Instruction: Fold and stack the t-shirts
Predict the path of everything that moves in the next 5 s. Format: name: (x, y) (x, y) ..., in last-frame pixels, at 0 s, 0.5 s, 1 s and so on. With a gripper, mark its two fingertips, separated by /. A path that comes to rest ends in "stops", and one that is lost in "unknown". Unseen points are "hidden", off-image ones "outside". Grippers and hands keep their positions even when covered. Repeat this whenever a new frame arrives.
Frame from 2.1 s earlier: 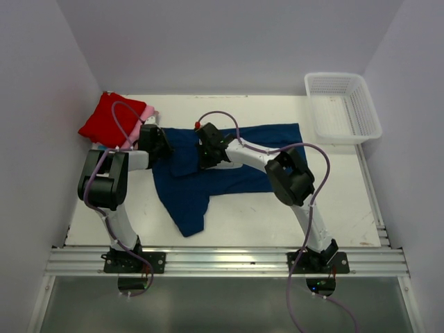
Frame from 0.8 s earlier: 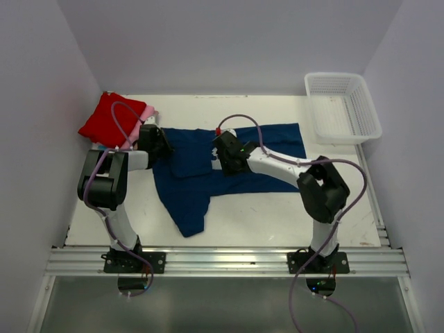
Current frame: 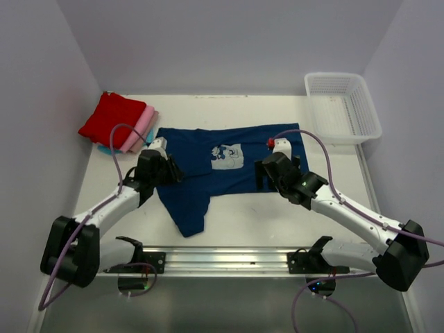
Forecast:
robot's left gripper: (177, 175)/(183, 174) (182, 212)/(188, 210) (183, 238)/(190, 235) (182, 246)/(190, 243) (183, 244)/(191, 242) (190, 243)/(197, 241) (191, 243)/(198, 241) (175, 229)/(182, 227) (173, 229)/(177, 228) (178, 226)/(178, 226) (193, 199)/(193, 199)
robot's right gripper: (261, 179)/(286, 176) (262, 182)/(286, 179) (269, 182)/(293, 181) (270, 182)/(295, 182) (271, 182)/(295, 182) (272, 182)/(295, 182) (272, 183)/(295, 183) (272, 183)/(294, 183) (272, 183)/(295, 183) (273, 183)/(295, 183) (284, 185)/(308, 190)

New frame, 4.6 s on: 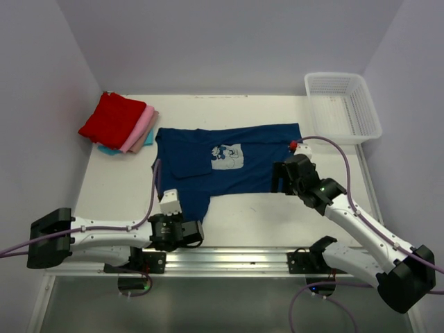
navy blue t-shirt with white print: (222, 168) (227, 163) (231, 159) (234, 156) (234, 156) (234, 156) (234, 157) (232, 158) (230, 156) (230, 153) (229, 151)
robot's left gripper: (181, 223)/(181, 223) (193, 187)/(193, 187) (180, 162)/(180, 162) (172, 153)/(172, 153) (172, 153)/(172, 153) (173, 154)/(173, 154) (172, 154)/(172, 154) (167, 159)/(167, 159) (159, 157)/(159, 157) (158, 138)/(158, 138) (157, 137)/(157, 137)
robot's right gripper: (274, 183)/(296, 184) (288, 187)/(311, 194) (298, 187)/(314, 196) (306, 192)/(314, 197) (304, 191)/(312, 197) (305, 185)/(313, 191) (306, 188)/(306, 188) (311, 182)/(311, 182) (311, 166)/(311, 166) (306, 154)/(306, 154) (304, 150)/(304, 150)

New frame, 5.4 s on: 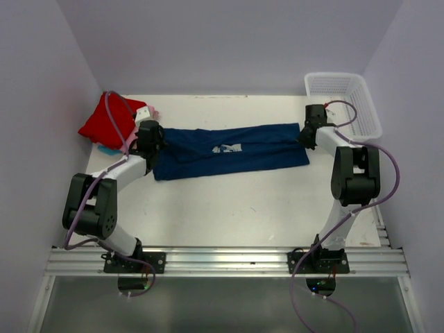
navy blue t-shirt with white print: (229, 151) (229, 151) (229, 151) (229, 151) (228, 151) (232, 160) (238, 167) stops
robot's left gripper: (157, 139)/(157, 139) (148, 136)/(168, 127) (168, 145)/(169, 145) (172, 166)/(172, 166) (173, 170)/(173, 170) (177, 152)/(177, 152) (184, 137)/(184, 137) (190, 134)/(190, 134) stops
robot's right gripper: (303, 144)/(303, 144) (290, 133)/(305, 142) (290, 124)/(290, 124) (277, 150)/(277, 150) (276, 157)/(276, 157) (264, 187)/(264, 187) (266, 224)/(266, 224) (261, 222)/(261, 222) (283, 203)/(283, 203) (285, 207)/(285, 207) (281, 209)/(281, 209)

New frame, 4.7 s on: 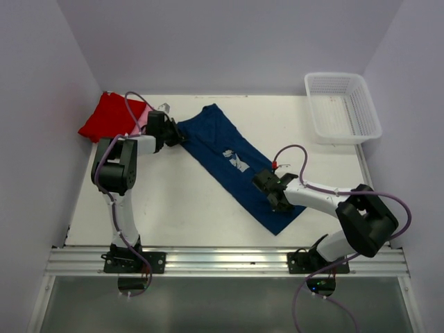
navy blue t-shirt with white print: (239, 166) (236, 166) (230, 178) (227, 185) stops
robot's left gripper: (186, 138)/(186, 138) (193, 131)/(193, 131) (201, 125)/(201, 125) (203, 123)/(203, 123) (196, 111)/(197, 111) (200, 161)/(200, 161) (197, 173)/(197, 173) (197, 177)/(197, 177) stops
robot's right gripper: (285, 208)/(285, 208) (265, 215)/(265, 215) (238, 237)/(238, 237) (223, 241)/(225, 241) (213, 162)/(234, 158) (214, 117)/(222, 116) (207, 128)/(217, 127) (207, 132)/(216, 132) (210, 129)/(215, 128) (212, 132)/(215, 132) (215, 133)/(215, 133)

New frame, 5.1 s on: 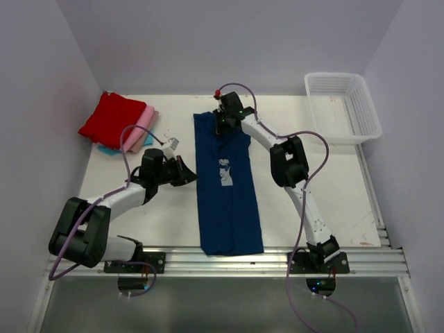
navy blue t-shirt with white print: (227, 185) (227, 185) (227, 185) (227, 185) (227, 185) (227, 184) (227, 184) (226, 182) (221, 176) stops
robot's left gripper: (198, 177)/(198, 177) (198, 178)/(198, 178) (198, 179)/(198, 179) (198, 180)/(198, 180) (206, 123)/(208, 122) (205, 122)/(210, 121) (203, 118)/(208, 117) (206, 117)/(206, 117) (193, 113)/(193, 113) (179, 105)/(194, 99) (192, 166)/(209, 166)
robot's right gripper: (216, 133)/(216, 133) (220, 124)/(220, 124) (239, 144)/(239, 144) (236, 156)/(250, 154) (248, 146)/(261, 145) (262, 173)/(274, 171) (264, 175)/(276, 173) (267, 177)/(277, 176) (268, 179)/(278, 178) (266, 179)/(277, 177) (258, 190)/(274, 187)

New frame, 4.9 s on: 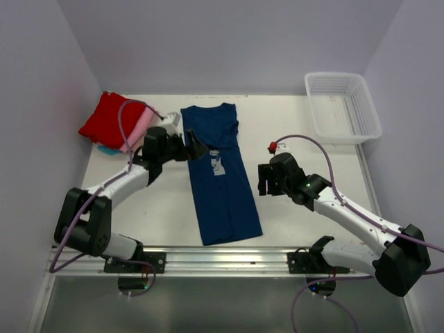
robot's left gripper: (189, 150)/(206, 149) (190, 214)/(207, 214) (203, 240)/(220, 240) (202, 246)/(214, 244) (203, 246)/(211, 244) (205, 245)/(217, 240) (203, 246)/(219, 240) (199, 245)/(215, 239) (205, 244)/(219, 238) (209, 233)/(215, 230) (206, 234)/(206, 234)
robot's right gripper: (259, 186)/(275, 184) (259, 206)/(271, 205) (258, 209)/(269, 209) (258, 215)/(263, 215) (258, 221)/(263, 222) (260, 225)/(265, 226) (261, 228)/(266, 228) (261, 228)/(266, 228) (262, 228)/(266, 228) (262, 229)/(265, 229) (260, 231)/(265, 232)

